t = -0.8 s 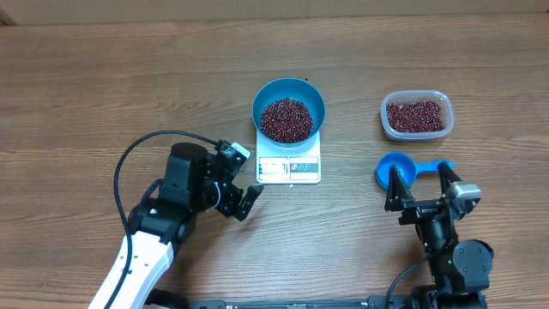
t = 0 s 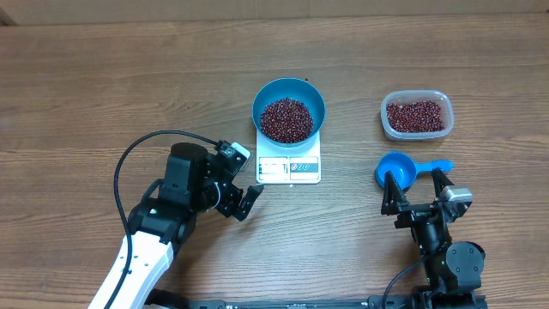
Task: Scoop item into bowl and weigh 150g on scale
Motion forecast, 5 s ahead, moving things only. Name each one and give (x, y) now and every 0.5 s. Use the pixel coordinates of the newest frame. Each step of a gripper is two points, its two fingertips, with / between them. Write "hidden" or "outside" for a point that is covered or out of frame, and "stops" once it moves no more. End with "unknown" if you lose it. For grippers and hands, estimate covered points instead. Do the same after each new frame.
robot's left gripper: (228, 164)/(261, 189) (228, 164)/(261, 189) (227, 164)/(260, 188) (223, 163)/(258, 187) (219, 160)/(255, 184) (207, 154)/(246, 178) (165, 163)/(212, 179) (162, 173)/(209, 187) stops

